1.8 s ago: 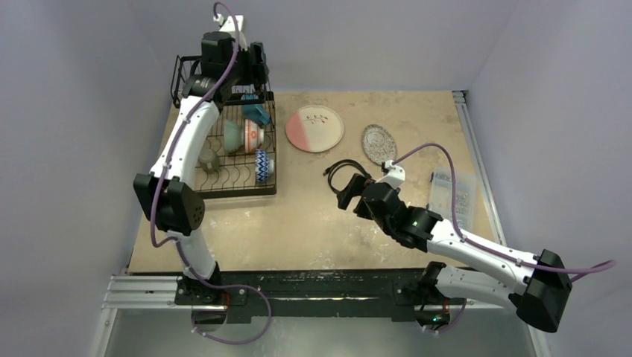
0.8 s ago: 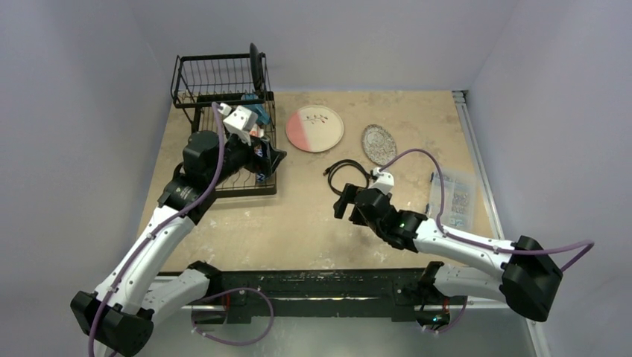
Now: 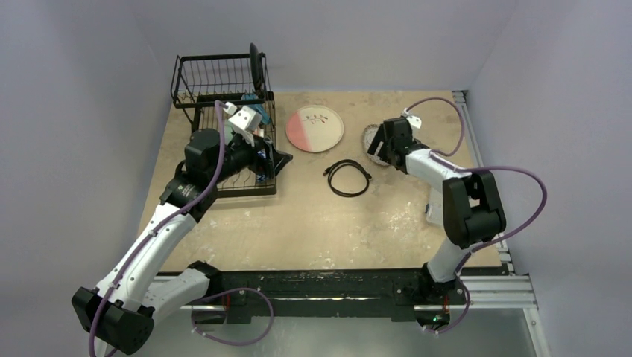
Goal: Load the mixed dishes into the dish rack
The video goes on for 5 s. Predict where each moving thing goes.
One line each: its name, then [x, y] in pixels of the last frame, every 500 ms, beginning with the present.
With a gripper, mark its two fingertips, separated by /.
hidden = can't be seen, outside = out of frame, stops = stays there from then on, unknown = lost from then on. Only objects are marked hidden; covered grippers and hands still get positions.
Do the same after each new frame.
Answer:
small speckled grey plate: [379, 145] [379, 145] [376, 145] [376, 147] [383, 153] [383, 158] [382, 160] [382, 161] [382, 161] [375, 160] [375, 162]
robot's left gripper: [271, 142]/[291, 155] [273, 142]/[292, 155] [274, 143]/[294, 156] [276, 145]/[295, 157] [278, 146]/[297, 158] [280, 148]/[298, 159] [284, 151]/[302, 163] [286, 152]/[304, 165] [286, 151]/[304, 164] [286, 152]/[304, 164] [292, 155]/[310, 170]
robot's right gripper: [375, 150]/[397, 160] [391, 148]/[402, 155] [391, 147]/[393, 148] [391, 152]/[392, 153] [395, 161]/[396, 162] [399, 155]/[400, 156] [400, 164]/[401, 165] [399, 154]/[408, 163] [392, 147]/[398, 151] [391, 153]/[392, 154] [393, 159]/[394, 160]

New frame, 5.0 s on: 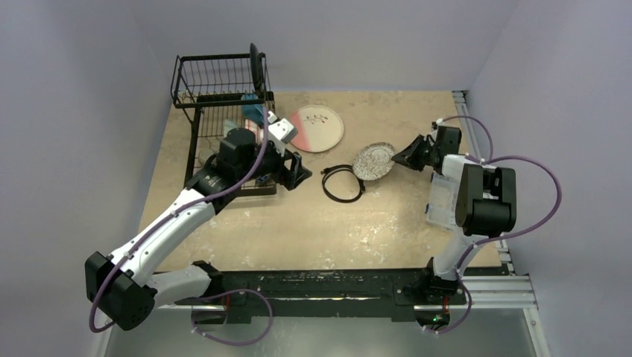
small speckled grey plate: [375, 162] [344, 167] [327, 175] [323, 177] [321, 179] [320, 180] [317, 176] [300, 139] [254, 116] [214, 84] [227, 66]
robot's left gripper: [294, 156]/[311, 172] [322, 182]/[329, 209] [322, 193]/[320, 216] [319, 185]/[316, 204] [316, 183]/[314, 198] [315, 187]/[315, 189] [314, 184]/[314, 187] [285, 161]/[287, 163] [246, 146]/[249, 147] [217, 115]/[219, 115] [228, 70]/[230, 70]
robot's right gripper: [393, 158]/[394, 159] [363, 161]/[364, 162] [346, 172]/[347, 173] [341, 173]/[342, 174] [341, 177]/[342, 178] [342, 177]/[343, 178] [348, 157]/[366, 164] [373, 186]/[396, 192] [372, 178]/[400, 184] stops

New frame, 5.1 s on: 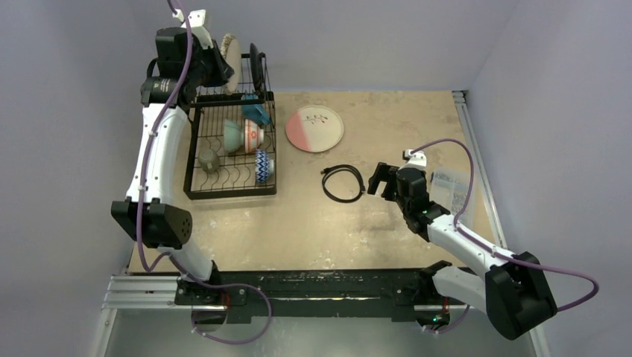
small speckled grey plate: [230, 64] [239, 70] [241, 71] stops
robot's left gripper: [230, 70]/[232, 70] [238, 75]/[240, 74] [240, 75]/[242, 75] [241, 77]/[243, 77] [241, 81]/[248, 80] [235, 78]/[251, 76] [205, 84]/[226, 79] [241, 128]/[262, 130] [268, 141]/[286, 150] [277, 141]/[296, 154] [280, 142]/[299, 157]
robot's right gripper: [370, 179]/[397, 184] [370, 180]/[397, 185] [369, 181]/[397, 186] [368, 180]/[395, 184] [368, 179]/[395, 184] [368, 181]/[395, 186] [368, 182]/[395, 186] [367, 182]/[395, 186] [355, 153]/[382, 158] [334, 131]/[356, 140] [337, 131]/[350, 136]

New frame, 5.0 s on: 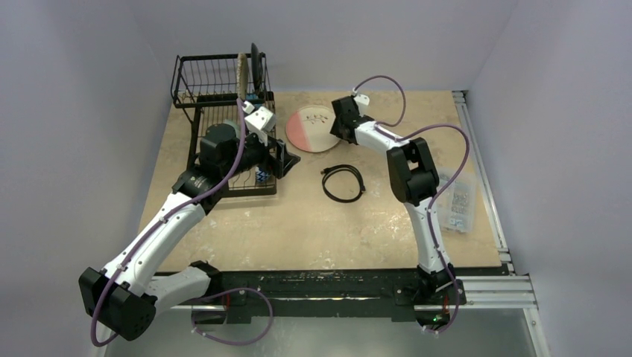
pink and cream plate: [315, 128] [312, 130] [319, 138] [338, 146] [373, 149] [379, 156] [380, 166] [378, 168] [375, 168] [373, 163] [333, 148]
robot's left gripper: [280, 142]/[299, 157] [280, 142]/[299, 157] [281, 143]/[300, 157] [282, 144]/[301, 158] [284, 145]/[303, 158] [292, 149]/[309, 163] [321, 171]/[334, 197] [363, 192]/[369, 221] [379, 180]/[381, 199] [381, 176]/[381, 179] [355, 150]/[356, 153]
robot's right gripper: [338, 132]/[348, 136] [339, 134]/[340, 134] [345, 149]/[346, 150] [371, 151]/[373, 151] [399, 164]/[400, 165] [408, 166]/[409, 167] [408, 179]/[410, 179] [404, 180]/[406, 180] [402, 177]/[403, 177] [404, 174]/[405, 175] [410, 135]/[440, 147]

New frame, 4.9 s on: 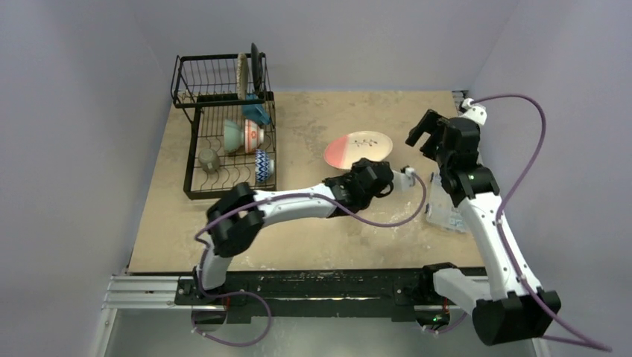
pink and cream plate: [358, 150] [223, 137] [216, 109] [210, 82] [216, 65] [212, 57] [207, 59] stops
robot's left gripper: [365, 159]/[366, 162] [220, 147]/[224, 150] [214, 148]/[219, 150] [208, 82]/[213, 83] [212, 58]/[216, 59] [209, 54]/[214, 54] [206, 56]/[210, 56] [206, 57]/[210, 57] [207, 58]/[211, 58] [204, 58]/[211, 57] [194, 54]/[218, 51]
robot's right gripper: [412, 132]/[440, 145] [384, 181]/[410, 189] [381, 181]/[405, 187] [380, 178]/[403, 184] [378, 181]/[402, 187] stops

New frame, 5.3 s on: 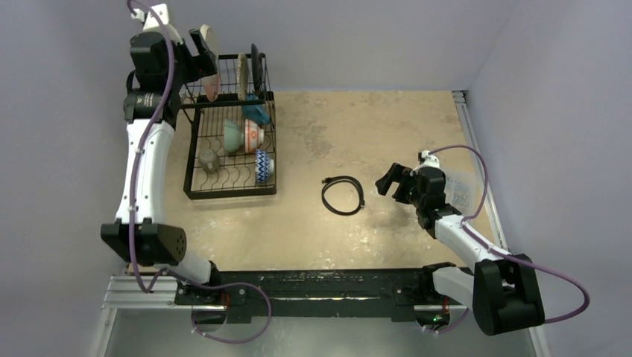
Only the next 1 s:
robot's left gripper: [181, 62]/[213, 55] [175, 118]/[211, 117] [155, 161]/[199, 176]
robot's right gripper: [376, 182]/[400, 189] [376, 178]/[400, 184] [420, 142]/[449, 143]

